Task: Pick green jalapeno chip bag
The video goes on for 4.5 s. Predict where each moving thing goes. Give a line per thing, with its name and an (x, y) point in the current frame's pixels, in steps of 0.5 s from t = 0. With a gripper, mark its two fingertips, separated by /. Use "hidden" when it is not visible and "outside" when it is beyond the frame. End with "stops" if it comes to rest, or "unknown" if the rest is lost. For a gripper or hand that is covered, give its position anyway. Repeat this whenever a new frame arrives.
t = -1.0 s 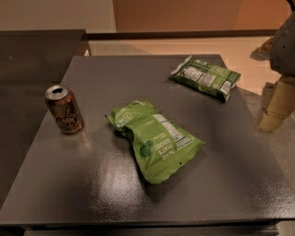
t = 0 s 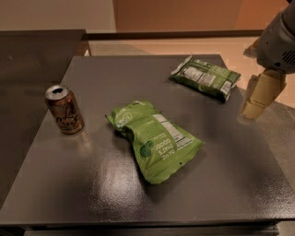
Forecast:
dark green jalapeno chip bag: (206, 78) (206, 78) (206, 78) (206, 78) (206, 78) (206, 78) (206, 78) (205, 75) (205, 71) (202, 68)
robot gripper: (243, 121)/(246, 53) (233, 108)/(242, 58) (222, 95)/(237, 63) (217, 95)/(233, 65) (213, 95)/(229, 68) (209, 94)/(224, 70) (205, 93)/(220, 71) (208, 87)/(216, 75) (212, 81)/(216, 75) (209, 77)/(213, 71)

